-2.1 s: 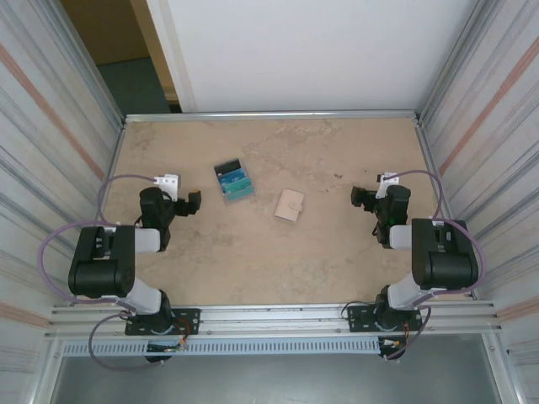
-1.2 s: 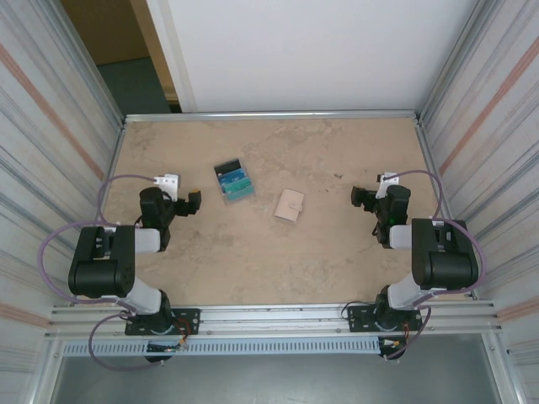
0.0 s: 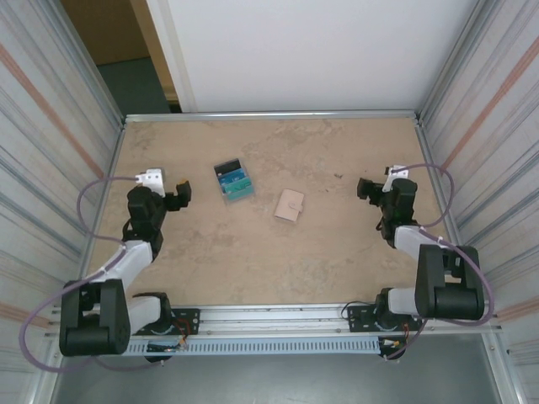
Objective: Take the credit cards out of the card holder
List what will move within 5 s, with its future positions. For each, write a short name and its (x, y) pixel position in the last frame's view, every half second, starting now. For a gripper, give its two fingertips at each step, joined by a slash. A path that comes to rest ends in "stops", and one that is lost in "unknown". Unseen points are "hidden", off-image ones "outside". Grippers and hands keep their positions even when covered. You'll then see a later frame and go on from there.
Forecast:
robot's left gripper: (154, 183)/(183, 181) (175, 189)/(204, 186) (235, 193)/(264, 198) (267, 197)/(293, 206) (276, 202)/(301, 212) (278, 203)/(303, 214) (279, 203)/(302, 215) (277, 206)/(297, 215) (275, 207)/(294, 215) (278, 202)/(296, 210) (279, 202)/(296, 211)
robot's right gripper: (368, 178)/(396, 183) (370, 178)/(399, 186) (375, 182)/(402, 196) (377, 186)/(404, 201) (377, 186)/(404, 202) (376, 187)/(403, 203) (375, 187)/(401, 203) (369, 184)/(394, 201) (339, 187)/(358, 205) (305, 186)/(319, 199) (290, 184)/(302, 194)

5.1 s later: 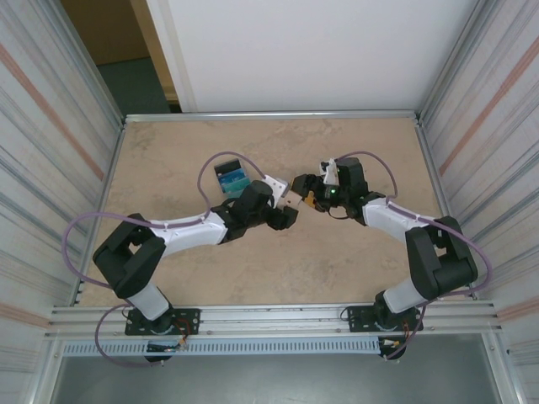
robot's left gripper: (279, 202)/(296, 212) (281, 201)/(294, 208) (285, 195)/(297, 202) (268, 198)/(293, 206) (271, 213)/(296, 223) (271, 214)/(294, 226) (273, 215)/(287, 223) (276, 203)/(291, 210) (280, 204)/(294, 211) (282, 205)/(297, 214) (266, 193)/(290, 206)
robot's right gripper: (290, 185)/(301, 195) (293, 181)/(306, 193) (300, 183)/(313, 199) (318, 188)/(336, 205) (323, 189)/(342, 207) (323, 189)/(342, 207) (325, 192)/(342, 211) (304, 192)/(316, 207) (292, 186)/(302, 198) (289, 191)/(292, 195) (296, 190)/(298, 192)

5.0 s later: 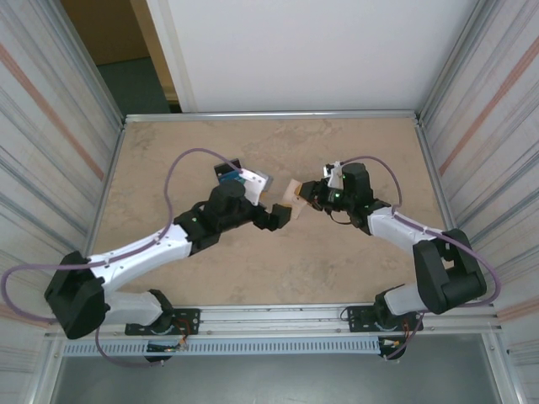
pink card holder: (292, 199) (289, 199) (284, 203) (278, 198) (272, 192) stops
robot's left gripper: (266, 193)/(290, 207) (257, 198)/(273, 204) (274, 208)/(281, 215) (279, 212)/(280, 214) (270, 203)/(272, 204) (266, 200)/(268, 200) stops
robot's right gripper: (296, 190)/(298, 192) (288, 188)/(289, 189) (282, 192)/(283, 192) (280, 192)/(281, 191) (297, 179)/(306, 180) (283, 184)/(291, 184) (268, 189)/(277, 188) (268, 189)/(278, 187) (271, 188)/(275, 187) (275, 187)/(275, 187) (285, 184)/(285, 184)

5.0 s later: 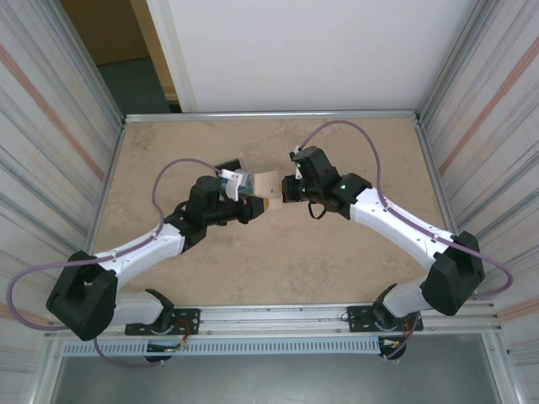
robot's left gripper: (266, 201)/(268, 202) (264, 202)/(266, 203) (263, 199)/(265, 200) (265, 198)/(267, 200) (266, 197)/(267, 198) (267, 193)/(268, 195) (268, 194)/(268, 195) (269, 192)/(270, 193) (273, 194)/(278, 201) (273, 195)/(285, 203) (269, 195)/(284, 203)
robot's right gripper: (285, 184)/(285, 184) (287, 179)/(309, 180) (283, 178)/(306, 178) (282, 181)/(292, 180) (285, 181)/(289, 180) (287, 182)/(291, 181) (281, 183)/(285, 181) (281, 180)/(281, 180) (279, 188)/(279, 188) (287, 188)/(288, 188) (289, 187)/(290, 187)

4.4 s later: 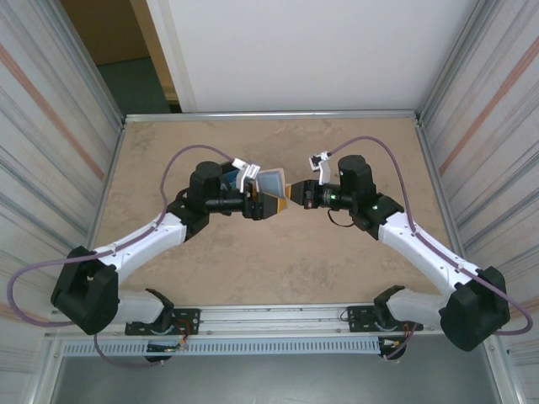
pink card holder: (271, 190) (273, 192) (275, 193) (277, 194) (280, 194) (282, 193) (283, 193) (282, 194) (282, 195) (275, 198) (276, 198)
robot's left gripper: (274, 195)/(285, 203) (269, 195)/(285, 203) (273, 198)/(277, 199) (271, 196)/(272, 196) (269, 197)/(270, 198) (270, 198)/(271, 198) (270, 196)/(273, 198) (270, 197)/(271, 197) (267, 199)/(267, 200) (258, 202)/(259, 202) (259, 201)/(260, 201)
robot's right gripper: (286, 188)/(287, 188) (289, 188)/(290, 188) (290, 187)/(291, 187) (285, 193)/(300, 188) (276, 205)/(298, 192) (277, 204)/(293, 194) (284, 197)/(292, 192) (288, 195)/(298, 190) (305, 189)/(320, 186) (301, 194)/(315, 192) (270, 205)/(286, 200)

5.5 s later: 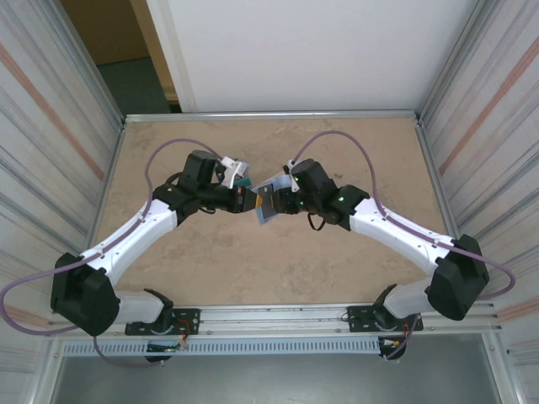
pink card holder: (277, 198) (279, 200) (286, 209) (302, 228) (299, 231) (296, 235) stops
robot's left gripper: (260, 202)/(261, 202) (261, 203)/(262, 203) (272, 211)/(272, 211) (291, 227)/(291, 227) (289, 232)/(290, 232) (279, 234)/(283, 233) (272, 226)/(277, 226) (276, 218)/(281, 218) (262, 209)/(273, 212) (265, 232)/(273, 234) (272, 235)/(275, 236)
robot's right gripper: (276, 196)/(288, 193) (311, 187)/(322, 188) (312, 187)/(325, 188) (316, 189)/(332, 192) (317, 190)/(336, 193) (314, 191)/(335, 196) (314, 189)/(335, 195) (314, 190)/(334, 196) (315, 207)/(328, 212) (307, 227)/(314, 230) (301, 231)/(305, 233)

